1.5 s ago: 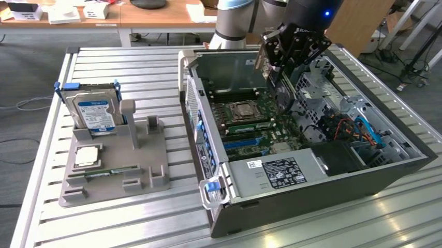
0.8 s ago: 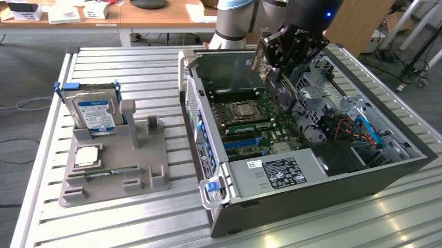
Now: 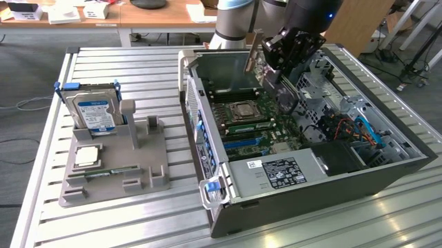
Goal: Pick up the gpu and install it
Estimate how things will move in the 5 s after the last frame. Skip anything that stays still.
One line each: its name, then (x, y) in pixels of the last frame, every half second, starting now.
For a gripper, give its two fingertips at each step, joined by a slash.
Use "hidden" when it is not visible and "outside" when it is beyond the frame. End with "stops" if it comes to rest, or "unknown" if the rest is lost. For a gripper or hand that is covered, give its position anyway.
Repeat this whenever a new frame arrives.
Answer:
graphics card: (274, 83) (272, 84) (271, 84) (270, 84) (269, 85) (268, 85) (267, 86) (266, 87) stops
gripper: (280, 78)/(274, 80) (279, 79)/(273, 81) (278, 79)/(273, 82) (277, 80)/(272, 83) (276, 81)/(272, 84) (275, 81)/(272, 85) (275, 82)/(271, 86) stops

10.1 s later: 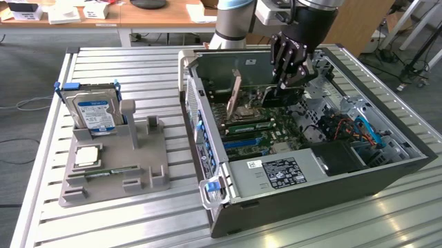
graphics card: (266, 96) (266, 96) (266, 96) (266, 97) (265, 98) (265, 98) (264, 99) (264, 100) (263, 102) stops
gripper: (274, 88)/(277, 93) (274, 88)/(278, 94) (274, 88)/(277, 94) (274, 89)/(277, 94) (273, 90)/(277, 95) (273, 90)/(276, 96) (273, 90)/(276, 96) (272, 92)/(276, 97) (272, 94)/(275, 99) (271, 95)/(274, 101) (270, 97)/(274, 102)

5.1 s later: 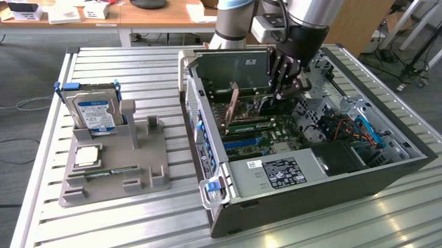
graphics card: (261, 105) (261, 106) (261, 107) (260, 108) (260, 108) (260, 108) (260, 109) (259, 109) (258, 110) (255, 110) (253, 110)
gripper: (270, 97)/(273, 103) (270, 98)/(273, 104) (269, 99)/(273, 105) (269, 100)/(272, 105) (269, 100)/(272, 105) (269, 100)/(272, 106) (269, 101)/(272, 106) (269, 101)/(272, 106) (267, 102)/(270, 107) (263, 102)/(266, 108) (262, 102)/(265, 108)

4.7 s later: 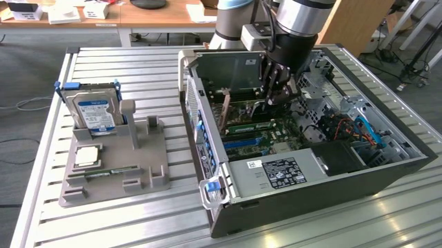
graphics card: (253, 110) (253, 111) (253, 111) (253, 111) (252, 112) (252, 113) (251, 114) (251, 115) (250, 116) stops
gripper: (262, 102)/(266, 108) (262, 102)/(265, 108) (262, 103)/(265, 108) (262, 103)/(265, 109) (261, 105)/(264, 110) (261, 105)/(264, 110) (260, 106)/(263, 112) (260, 107)/(263, 113) stops

